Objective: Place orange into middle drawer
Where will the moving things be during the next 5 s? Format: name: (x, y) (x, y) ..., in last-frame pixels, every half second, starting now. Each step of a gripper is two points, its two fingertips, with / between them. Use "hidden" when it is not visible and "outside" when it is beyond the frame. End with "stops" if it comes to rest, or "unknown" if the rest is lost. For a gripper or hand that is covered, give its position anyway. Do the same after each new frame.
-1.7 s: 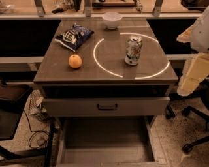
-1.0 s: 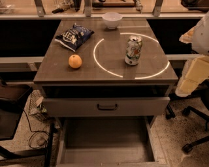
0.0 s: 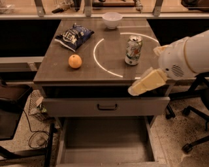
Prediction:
robot gripper with yellow fingers: (130, 92)/(154, 50) (120, 84)/(147, 42) (111, 76)/(139, 35) (97, 72)/(121, 34) (87, 69)/(108, 34) (78, 70)/(97, 37) (72, 71)/(90, 41) (68, 73)/(85, 44) (65, 75)/(83, 47) (63, 73)/(79, 50) (63, 67)/(73, 53)

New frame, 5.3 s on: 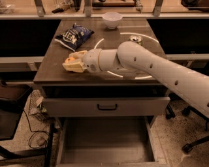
orange: (71, 63) (72, 62) (73, 60) (77, 65) (87, 84) (98, 104) (109, 120) (113, 126) (113, 132) (110, 131) (105, 133)
robot gripper with yellow fingers: (63, 65)/(70, 55) (64, 63)/(71, 53) (65, 62)/(72, 51) (69, 67)/(76, 56) (78, 86)/(86, 74) (89, 106)/(96, 94) (101, 122)/(108, 112) (105, 128)/(112, 118) (106, 133)/(112, 124) (103, 133)/(109, 123) (99, 135)/(104, 125)

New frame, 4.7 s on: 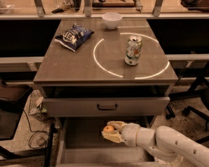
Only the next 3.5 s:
orange: (109, 131) (104, 133) (99, 136) (95, 139) (94, 141) (93, 143) stops
robot gripper with yellow fingers: (102, 132)/(108, 123) (98, 136)/(102, 126) (93, 139)/(97, 129) (90, 142)/(93, 132) (89, 144)/(91, 135) (88, 146)/(90, 137) stops

